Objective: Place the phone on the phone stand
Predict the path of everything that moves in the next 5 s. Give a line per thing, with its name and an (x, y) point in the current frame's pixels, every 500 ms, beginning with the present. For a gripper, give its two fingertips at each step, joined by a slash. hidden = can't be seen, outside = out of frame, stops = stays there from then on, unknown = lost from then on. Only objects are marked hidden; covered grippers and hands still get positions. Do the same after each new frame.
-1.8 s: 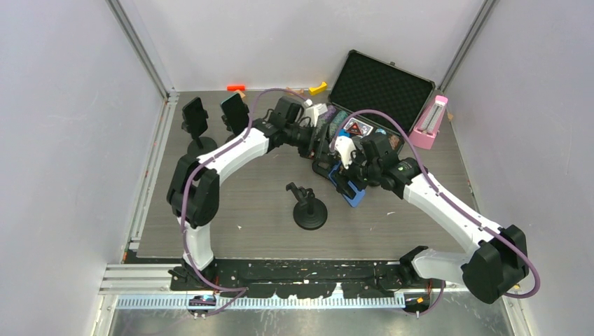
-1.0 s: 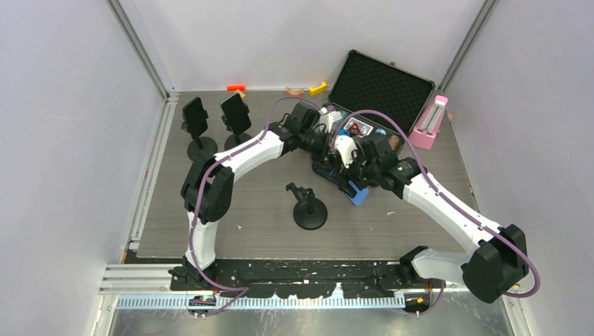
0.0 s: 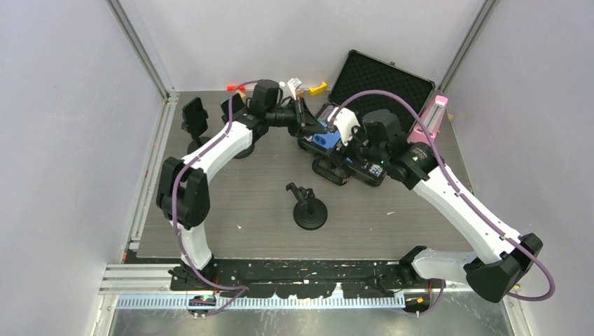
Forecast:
blue phone: (332, 143) hidden (339, 136) (338, 139) hidden (315, 136) (309, 135) (307, 137) (306, 138) (290, 134) (270, 134)
left gripper: (323, 133)/(326, 127) (316, 129)/(318, 123) (321, 129)/(323, 124) (321, 129)/(323, 124) (291, 112)/(299, 103) (294, 118)/(296, 114) (306, 132)/(307, 128) (307, 132)/(308, 128) (307, 132)/(307, 129) (291, 127)/(292, 123) (273, 129)/(274, 126)
right gripper: (331, 156)/(342, 144) (326, 152)/(334, 140) (334, 147)/(341, 135) (333, 148)/(341, 136) (322, 153)/(330, 143) (315, 148)/(323, 140) (307, 148)/(312, 142) (305, 150)/(309, 144) (305, 151)/(309, 146) (308, 163)/(321, 163) (314, 185)/(334, 194)

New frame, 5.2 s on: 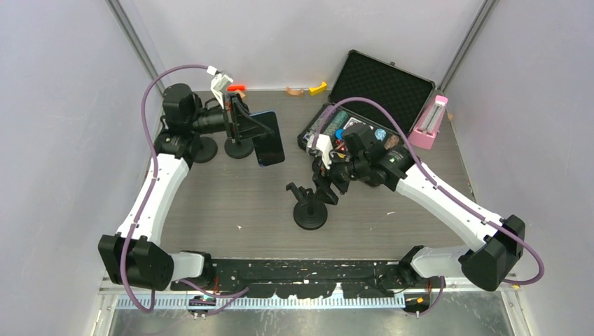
blue phone: (267, 138) (265, 145) (264, 142) (264, 142) (265, 142) (266, 144) (272, 151) (274, 153) stops
black phone stand: (307, 206) (307, 206) (307, 206) (311, 204) (320, 199) (330, 195) (334, 192) (334, 192) (336, 193) (336, 193) (325, 193)
left gripper: (272, 135)/(273, 131) (267, 140)/(268, 136) (267, 137)/(268, 133) (268, 136)/(269, 133) (269, 137)/(270, 133) (270, 139)/(271, 136) (277, 146)/(278, 142) (280, 149)/(280, 145) stops
right gripper: (316, 193)/(334, 203) (301, 193)/(322, 208) (290, 197)/(312, 211) (295, 198)/(314, 209) (310, 195)/(324, 204) (330, 188)/(339, 196) (341, 183)/(349, 190) (342, 182)/(350, 189) (343, 181)/(351, 189) (343, 180)/(351, 188) (333, 178)/(341, 186)

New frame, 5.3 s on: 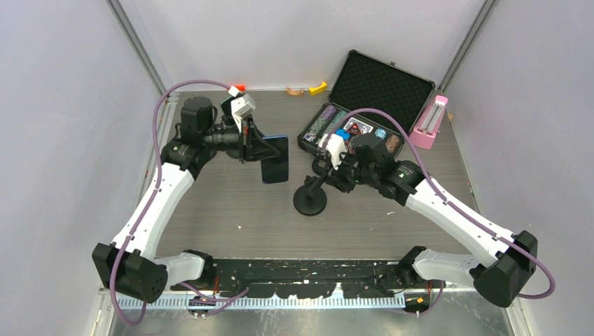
blue phone: (275, 160) (283, 171) (299, 180) (318, 188) (323, 190) (322, 190) (319, 191) (316, 191) (314, 186) (311, 182) (310, 179)
black phone stand: (314, 193) (307, 193) (303, 193) (303, 193) (303, 193) (302, 193) (302, 194) (301, 194) (300, 190) (299, 188) (301, 184)
left gripper: (280, 155)/(281, 151) (289, 168)/(290, 164) (304, 178)/(306, 174) (321, 188)/(323, 185) (326, 191)/(329, 187) (324, 191)/(327, 187) (321, 192)/(323, 187) (317, 191)/(320, 187) (316, 186)/(318, 182) (314, 183)/(316, 179) (313, 180)/(314, 174)

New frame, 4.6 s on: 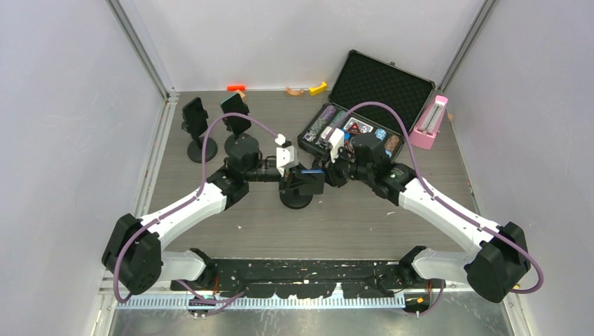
blue phone: (311, 182) (310, 179) (309, 176) (307, 170) (307, 166) (308, 163) (308, 161) (308, 160) (308, 160) (306, 158) (304, 157)
black phone stand: (299, 187) (302, 184) (302, 181) (301, 178) (301, 175) (301, 173) (301, 173) (301, 173) (301, 173) (298, 171) (296, 170)
left gripper: (314, 183)/(316, 178) (313, 179)/(314, 174) (311, 176)/(312, 170) (309, 170)/(309, 165) (308, 168)/(308, 162) (308, 165)/(307, 159) (308, 163)/(306, 157) (308, 162)/(306, 156) (308, 162)/(306, 156) (305, 161)/(303, 154) (302, 161)/(301, 154)
right gripper: (317, 169)/(326, 178) (321, 167)/(329, 176) (321, 165)/(329, 175) (319, 163)/(326, 172) (318, 160)/(325, 171) (317, 159)/(324, 169) (316, 157)/(324, 167) (316, 156)/(323, 166) (316, 158)/(327, 170) (319, 161)/(333, 176) (325, 163)/(340, 180)

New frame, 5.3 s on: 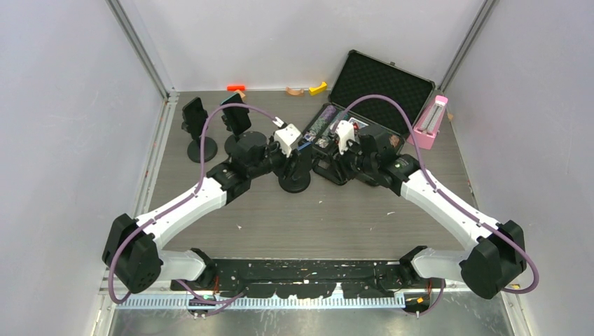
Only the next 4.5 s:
blue phone: (303, 157) (303, 156) (290, 145) (278, 132) (283, 120) stops
black phone stand: (296, 170) (296, 170) (286, 159) (277, 146) (281, 135) stops
left gripper: (301, 162)/(300, 154) (302, 159)/(301, 152) (290, 147)/(290, 141) (278, 134)/(280, 127) (282, 120)/(284, 115) (279, 118)/(281, 112) (272, 119)/(279, 104) (252, 144)/(260, 120) (231, 177)/(237, 150) (212, 206)/(215, 177)
right gripper: (330, 162)/(343, 181) (332, 162)/(344, 181) (333, 163)/(345, 181) (334, 163)/(346, 182) (334, 163)/(346, 182) (336, 163)/(348, 182) (337, 164)/(349, 183) (350, 173)/(358, 181) (366, 186)/(369, 176) (381, 197)/(379, 173)

